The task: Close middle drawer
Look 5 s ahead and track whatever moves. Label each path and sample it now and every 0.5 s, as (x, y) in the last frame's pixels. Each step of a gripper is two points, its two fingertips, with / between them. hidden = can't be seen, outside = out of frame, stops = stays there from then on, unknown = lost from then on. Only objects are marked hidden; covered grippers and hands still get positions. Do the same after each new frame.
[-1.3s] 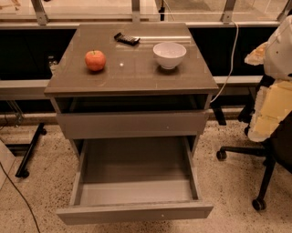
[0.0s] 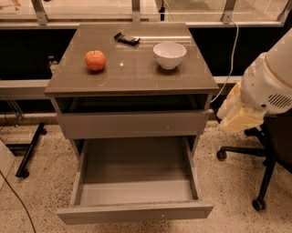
robot gripper: (218, 115)/(222, 127) (207, 142)/(210, 149) (199, 157)/(201, 162) (192, 166)/(194, 171) (185, 175)/(186, 180) (182, 184)/(183, 189) (179, 193)/(180, 197) (175, 202)/(177, 206) (172, 206)/(173, 210) (169, 209)/(171, 212) (167, 208)/(169, 211)

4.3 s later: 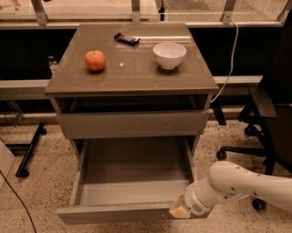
gray wooden drawer: (136, 175) (135, 171) (135, 167) (135, 164) (135, 161) (135, 157) (136, 152) (135, 147) (135, 143) (135, 140) (134, 137)
robot gripper: (170, 209)/(171, 213) (168, 208)/(169, 212) (166, 207)/(168, 211) (165, 207)/(166, 210) (163, 202)/(164, 206) (160, 195)/(161, 198) (158, 187)/(159, 190) (156, 180)/(157, 184) (155, 175)/(156, 178) (153, 170)/(154, 172) (152, 166)/(153, 169)

